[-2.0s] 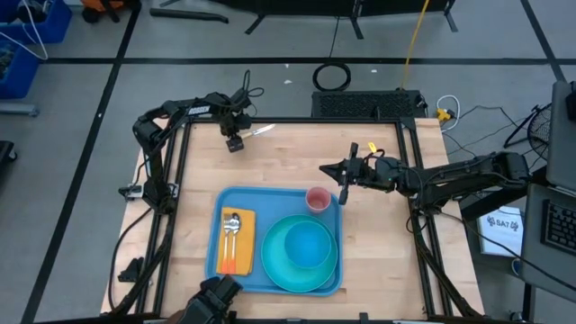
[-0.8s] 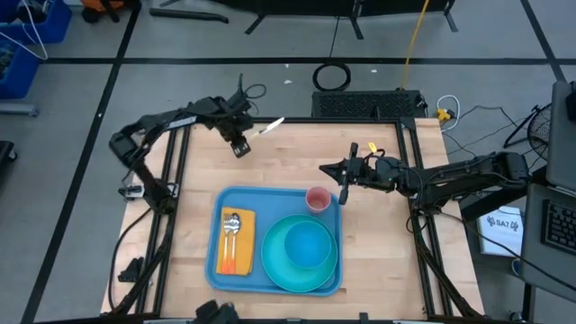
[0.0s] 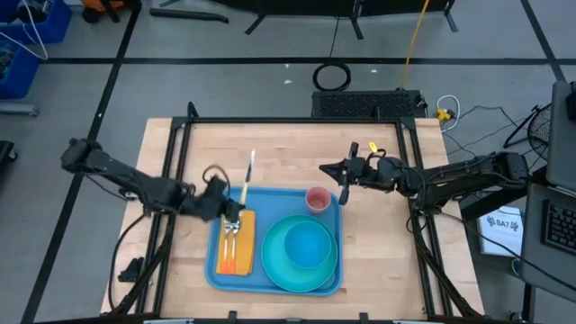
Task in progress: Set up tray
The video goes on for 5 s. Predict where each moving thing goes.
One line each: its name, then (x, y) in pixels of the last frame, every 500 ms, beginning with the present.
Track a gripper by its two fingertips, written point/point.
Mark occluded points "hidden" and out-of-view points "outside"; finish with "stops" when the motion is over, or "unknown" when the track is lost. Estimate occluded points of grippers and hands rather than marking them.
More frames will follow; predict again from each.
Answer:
table knife with cream handle: (247, 183) (253, 222) (248, 241) (243, 243) stops
robot's left gripper: (242, 204)/(245, 205) (251, 241)/(254, 242) (246, 263)/(250, 263) (241, 265)/(244, 265) (241, 263)/(245, 263) (239, 257)/(248, 258) (249, 228)/(254, 239) (219, 200)/(224, 213) (223, 199)/(224, 211) (227, 194)/(226, 207) (229, 189)/(229, 201)
robot's right gripper: (320, 165)/(320, 165) (319, 166)/(319, 166) (319, 171)/(319, 171) (319, 173)/(319, 173) (319, 173)/(319, 173) (319, 173)/(319, 173) (327, 169)/(327, 169) (375, 169)/(375, 169) (382, 169)/(382, 169) (369, 190)/(369, 190) (364, 188)/(364, 188)

